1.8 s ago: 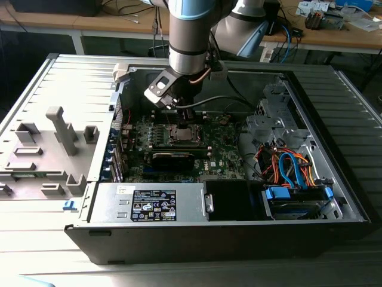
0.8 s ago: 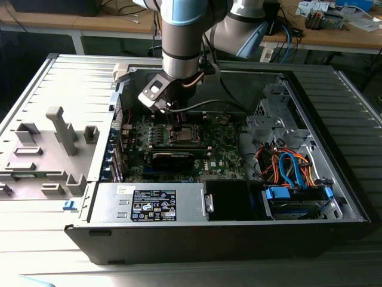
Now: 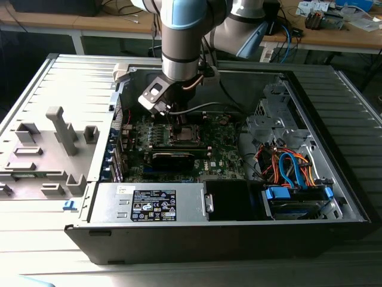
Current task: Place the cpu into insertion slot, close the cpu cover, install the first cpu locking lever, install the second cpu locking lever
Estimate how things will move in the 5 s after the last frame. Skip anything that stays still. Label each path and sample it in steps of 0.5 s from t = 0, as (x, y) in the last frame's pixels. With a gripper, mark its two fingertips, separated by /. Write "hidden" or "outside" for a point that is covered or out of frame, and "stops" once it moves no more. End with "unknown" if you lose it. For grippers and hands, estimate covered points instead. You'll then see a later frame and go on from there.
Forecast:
gripper: (177, 132)/(177, 132) (177, 133)/(177, 133) (177, 133)/(177, 133) (179, 132)/(179, 132) (180, 132)/(180, 132) (182, 130)/(182, 130) (184, 129)/(184, 129) (184, 127)/(184, 126) (185, 125)/(185, 125) stops

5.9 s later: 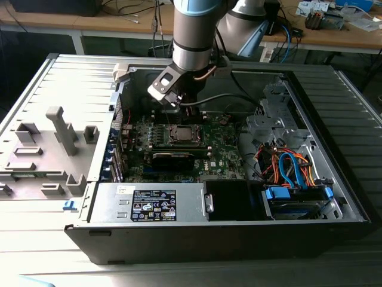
gripper: (185, 124)/(185, 123) (183, 123)/(183, 123) (179, 123)/(179, 123) (178, 121)/(177, 121) (176, 119)/(176, 119) (175, 119)/(175, 118) (174, 118)/(174, 118) (172, 118)/(172, 118) (171, 118)/(170, 117) (169, 117)/(169, 117) (166, 117)/(166, 117)

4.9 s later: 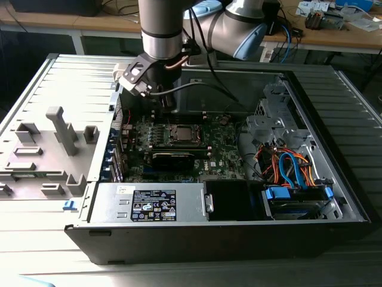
gripper: (167, 117)/(167, 117) (164, 116)/(164, 116) (162, 116)/(162, 115) (160, 115)/(160, 115) (159, 114)/(159, 114) (158, 114)/(158, 114) (159, 113)/(159, 113) (158, 110)/(158, 110) (158, 109)/(158, 109) (159, 105)/(159, 105) (158, 102)/(158, 102)

